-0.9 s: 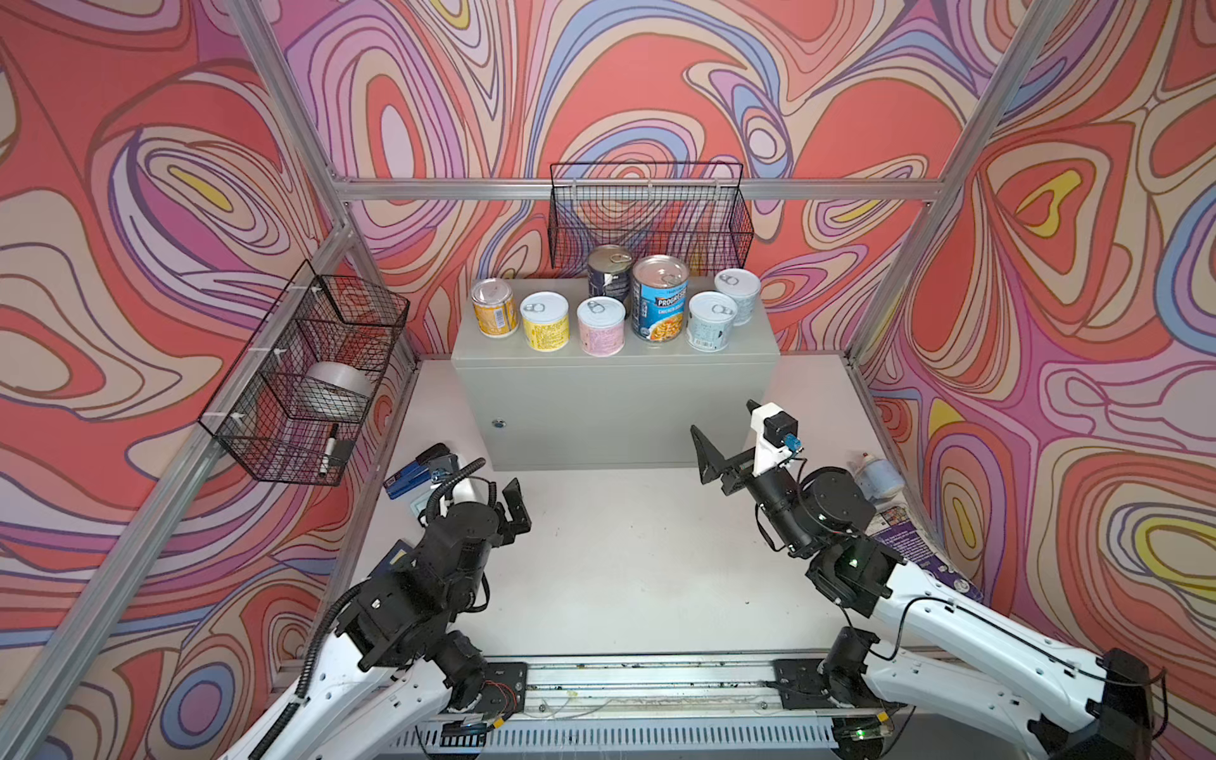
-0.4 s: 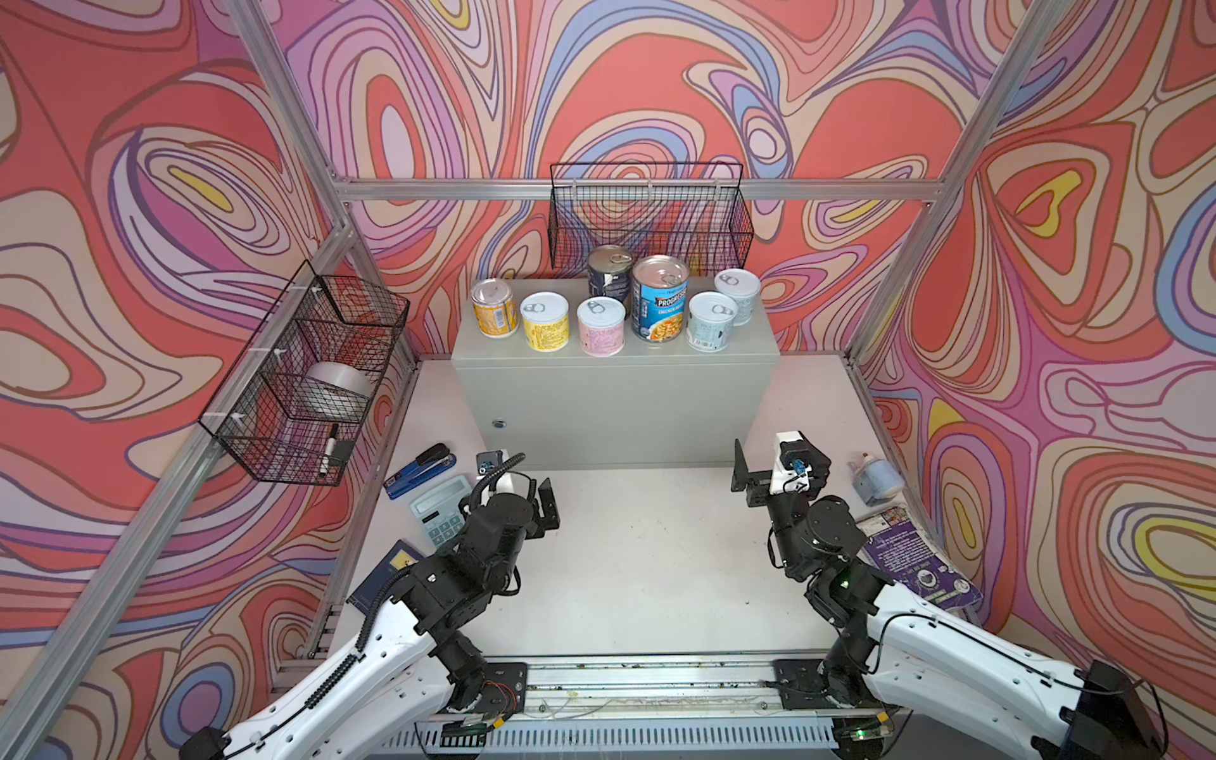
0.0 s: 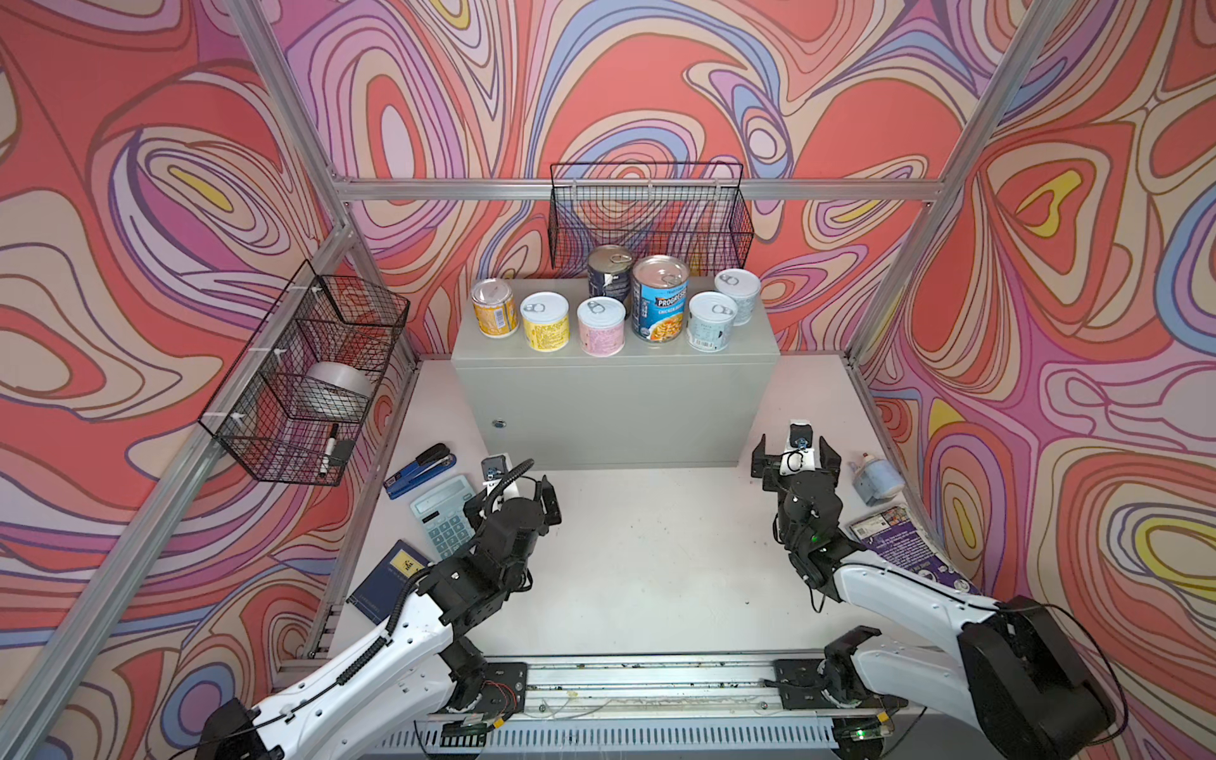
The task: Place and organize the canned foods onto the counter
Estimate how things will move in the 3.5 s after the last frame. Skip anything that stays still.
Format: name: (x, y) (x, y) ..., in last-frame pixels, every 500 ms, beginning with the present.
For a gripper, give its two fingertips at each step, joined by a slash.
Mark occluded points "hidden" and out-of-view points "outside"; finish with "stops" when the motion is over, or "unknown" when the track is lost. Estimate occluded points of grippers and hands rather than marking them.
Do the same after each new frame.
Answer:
robot's left gripper: (491, 488)/(545, 478) (456, 482)/(509, 462) (452, 462)/(499, 445) (459, 463)/(505, 456) stops

